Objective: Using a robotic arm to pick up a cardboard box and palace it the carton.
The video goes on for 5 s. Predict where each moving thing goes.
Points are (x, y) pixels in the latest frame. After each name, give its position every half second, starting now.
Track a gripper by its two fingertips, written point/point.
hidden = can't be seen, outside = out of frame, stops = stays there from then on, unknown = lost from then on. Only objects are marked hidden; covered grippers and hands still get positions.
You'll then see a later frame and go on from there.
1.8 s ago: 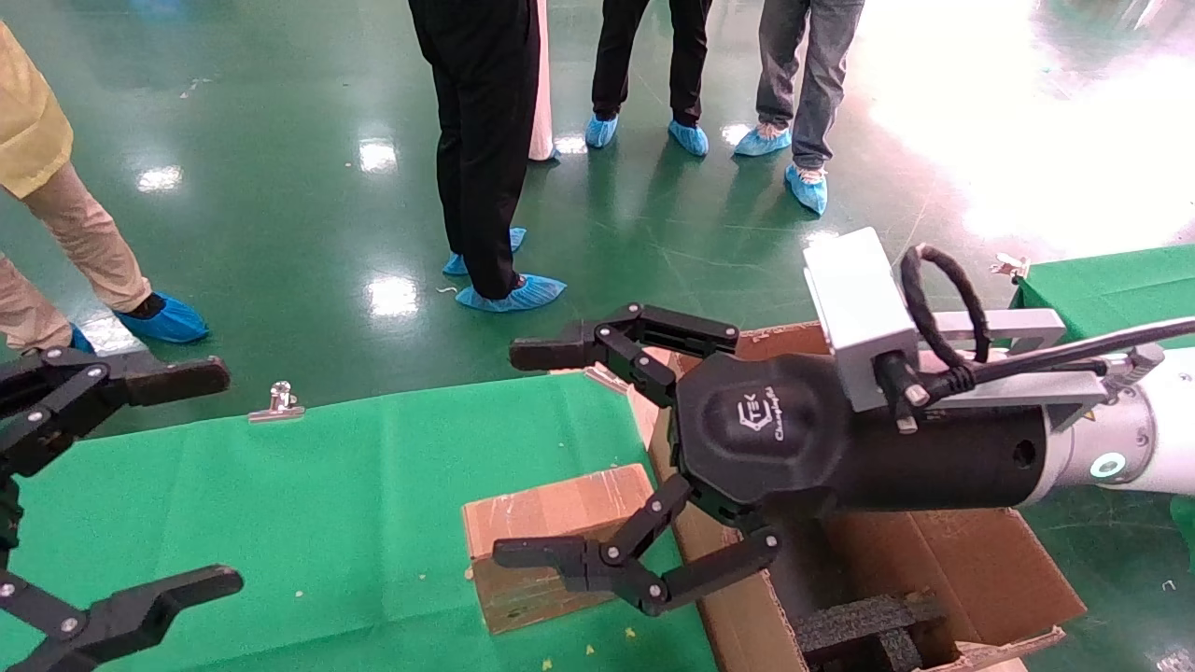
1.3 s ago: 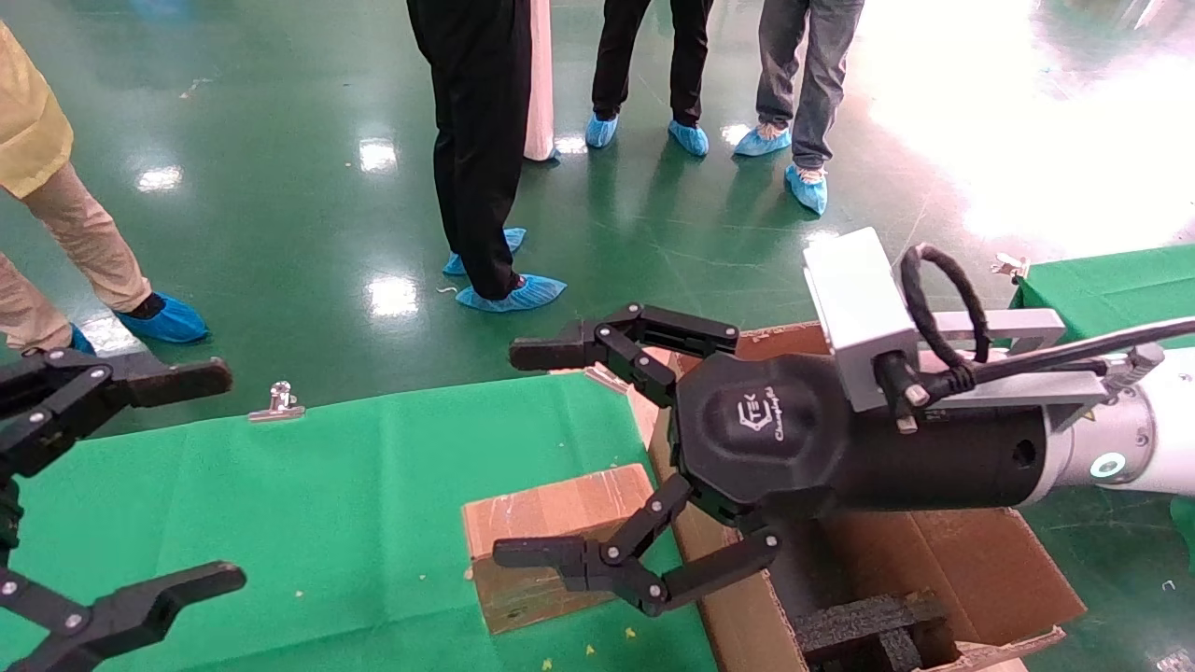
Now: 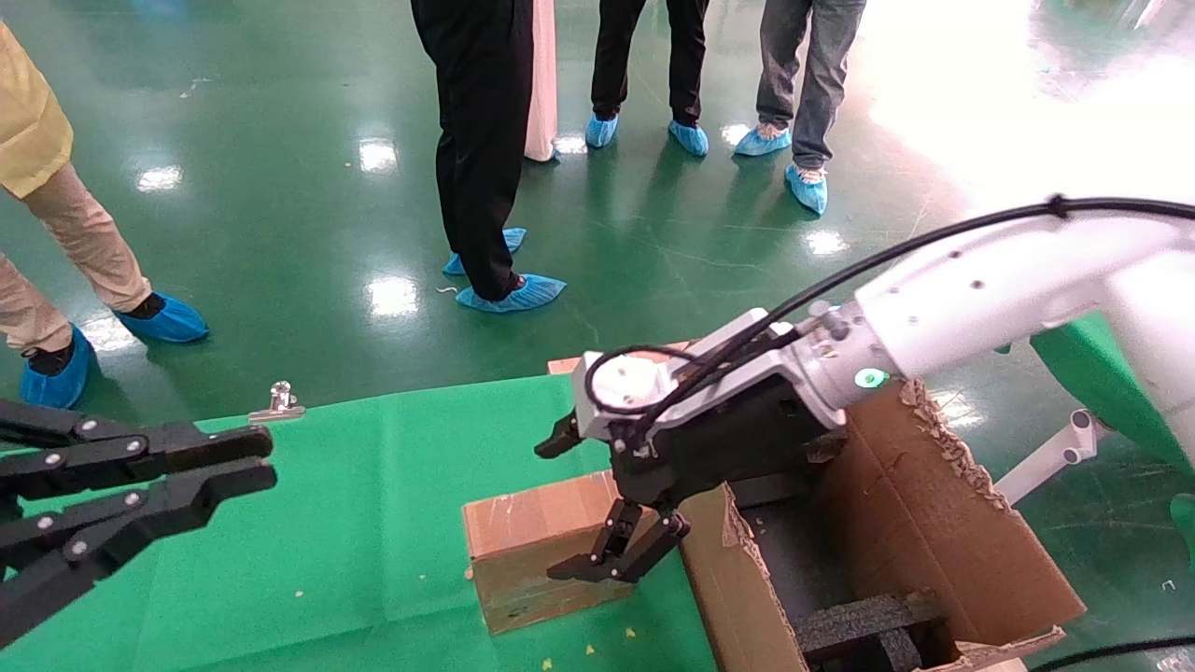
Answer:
small brown cardboard box: (558, 549) (558, 549) (558, 549) (558, 549) (559, 555) (559, 558) (556, 514) (556, 393) (623, 298) (795, 310) (896, 385)
robot's left gripper: (177, 490)/(173, 451) (177, 474)/(176, 465) (177, 476)/(176, 463) (175, 498)/(170, 443) (159, 544)/(147, 413) (139, 574)/(126, 397) stops
robot's right gripper: (553, 554)/(541, 459) (582, 562)/(554, 479) (603, 553)/(567, 478) (602, 554)/(567, 480) (597, 552)/(567, 490) (586, 542)/(570, 507) (579, 517)/(571, 497) (587, 374)/(581, 355) (627, 278)/(622, 259) (790, 274)/(787, 257) (928, 356)/(927, 339)

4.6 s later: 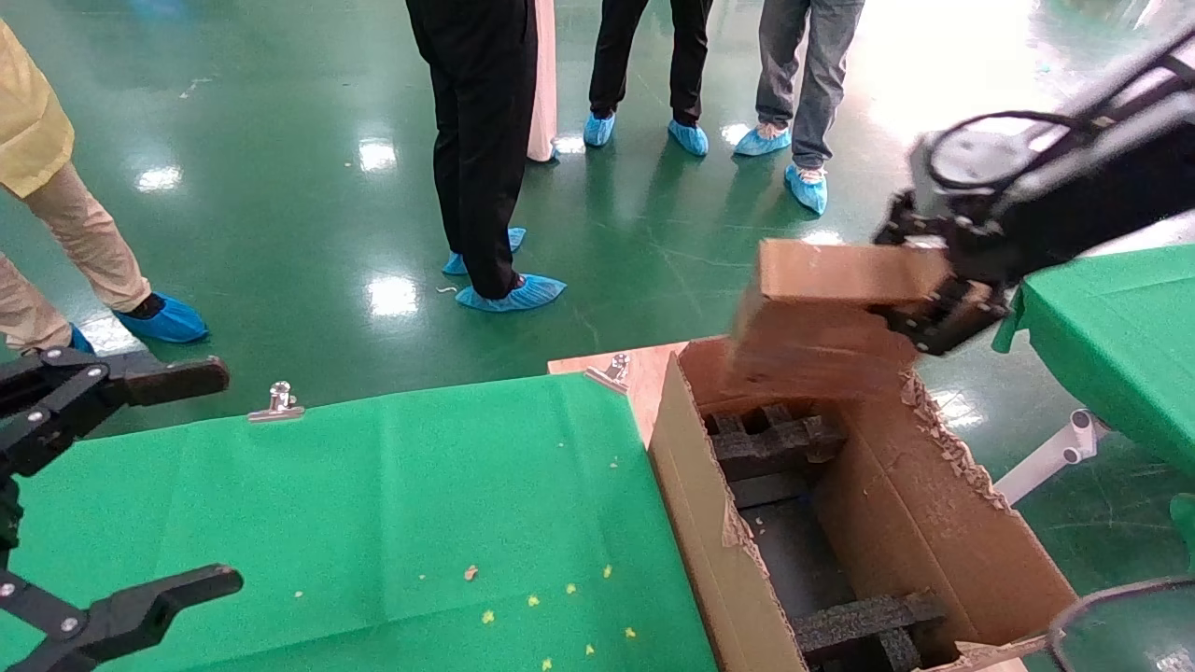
small brown cardboard box: (833, 321) (911, 401) (900, 405) (920, 418) (940, 432) (939, 439) (934, 450) (922, 459) (910, 474) (901, 490) (897, 500)
robot's right gripper: (825, 285)/(823, 268) (939, 368)/(938, 352) (938, 375)/(939, 360) (949, 375)/(957, 368) (957, 399)/(967, 395) (953, 399)/(963, 396) (946, 408)/(957, 406) (929, 424)/(939, 421) (917, 444)/(927, 442) (905, 464)/(915, 461) (893, 482)/(903, 480)

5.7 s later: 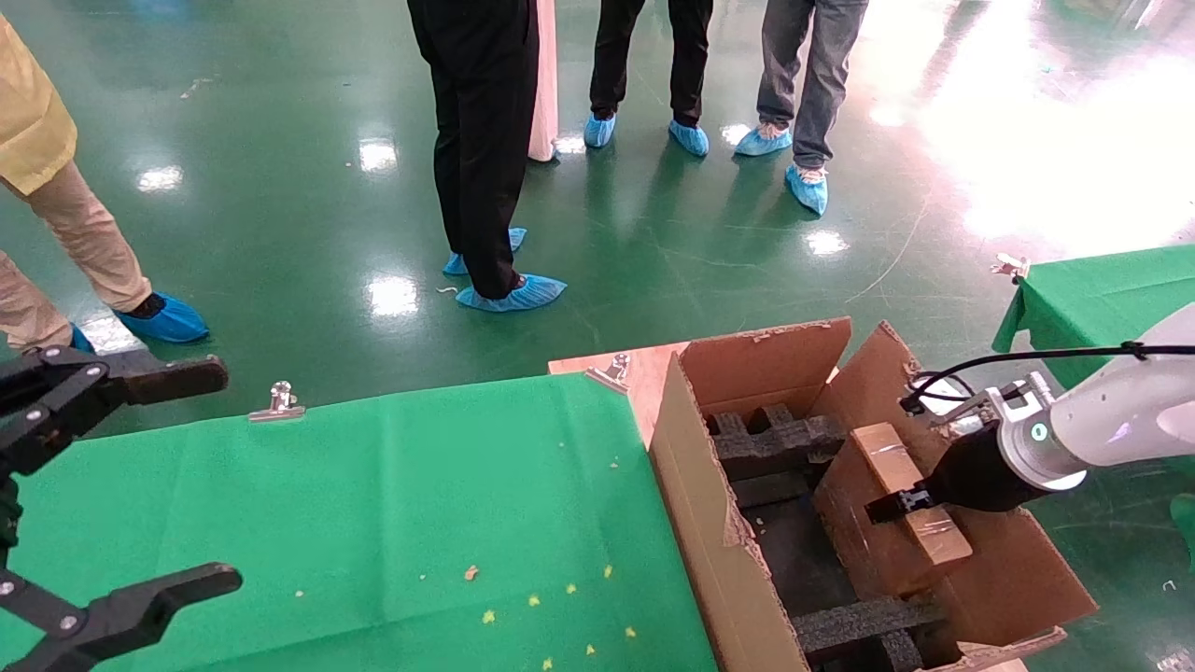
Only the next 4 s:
small brown cardboard box: (891, 513) (887, 515) (883, 517) (873, 514) (860, 526) (851, 549) stops
robot's right gripper: (888, 503)/(897, 501) (882, 510)/(891, 507) (877, 511)/(888, 507) (874, 507)/(897, 500) (863, 477)/(905, 464) (816, 374)/(868, 355) (727, 298)/(775, 274) (686, 292)/(731, 267) (603, 340)/(642, 303)

